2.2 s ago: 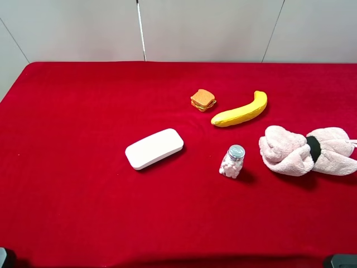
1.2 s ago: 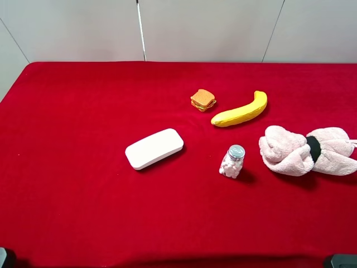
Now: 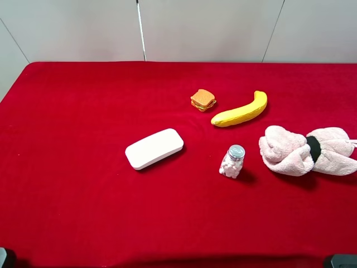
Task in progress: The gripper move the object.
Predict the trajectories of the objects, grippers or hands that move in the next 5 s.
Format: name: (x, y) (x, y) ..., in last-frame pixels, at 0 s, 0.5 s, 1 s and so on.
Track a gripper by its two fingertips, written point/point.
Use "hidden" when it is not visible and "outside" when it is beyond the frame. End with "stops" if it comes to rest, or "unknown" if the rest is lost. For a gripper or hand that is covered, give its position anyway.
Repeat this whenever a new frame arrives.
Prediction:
black robot gripper: outside outside outside (335, 59)/(334, 47) (278, 63)/(275, 53) (247, 77)/(244, 69) (241, 97)/(238, 89) (240, 107)/(238, 96) (239, 114)/(237, 101) (238, 121)/(236, 105) (237, 126)/(235, 107)

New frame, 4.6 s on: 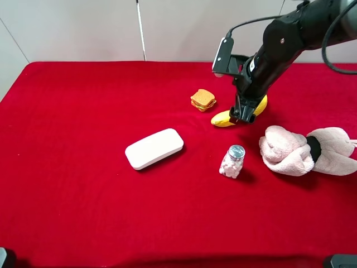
yellow banana: (242, 113) (242, 113) (242, 113) (242, 113) (242, 113) (243, 113) (247, 116) (249, 118) (251, 121) (254, 116) (255, 99)
black robot gripper: (238, 123)/(236, 106) (236, 128)/(235, 108) (235, 132)/(234, 110) (234, 136)/(233, 112) (234, 136)/(233, 112) (234, 137)/(233, 113) (236, 137)/(234, 116) (235, 137)/(234, 117) (235, 137)/(234, 119) (235, 131)/(235, 115) (234, 114)/(234, 98)

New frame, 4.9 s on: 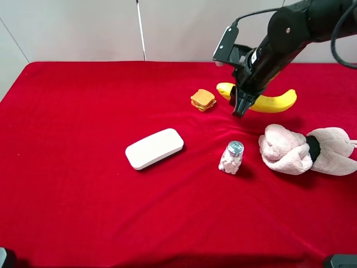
yellow banana: (257, 100) (236, 94) (201, 87) (165, 81) (136, 80) (125, 88) (123, 101) (124, 106) (126, 109) stops
black robot gripper: (237, 116)/(236, 100) (215, 108)/(215, 92) (178, 101)/(180, 86) (141, 94)/(144, 79) (109, 92)/(114, 78) (99, 100)/(104, 87) (100, 114)/(106, 99) (103, 119)/(107, 104) (104, 123)/(109, 107) (103, 124)/(109, 105) (101, 125)/(109, 102)

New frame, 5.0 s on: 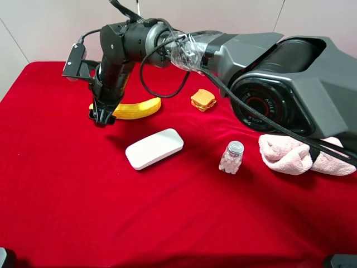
black robot gripper: (101, 126)/(109, 102) (103, 122)/(111, 97) (109, 111)/(116, 87) (98, 95)/(107, 72) (138, 121)/(145, 92) (203, 161)/(211, 116) (269, 210)/(278, 142) (306, 247)/(311, 174) (320, 252)/(327, 172) (335, 259)/(338, 177) (351, 265)/(350, 182)

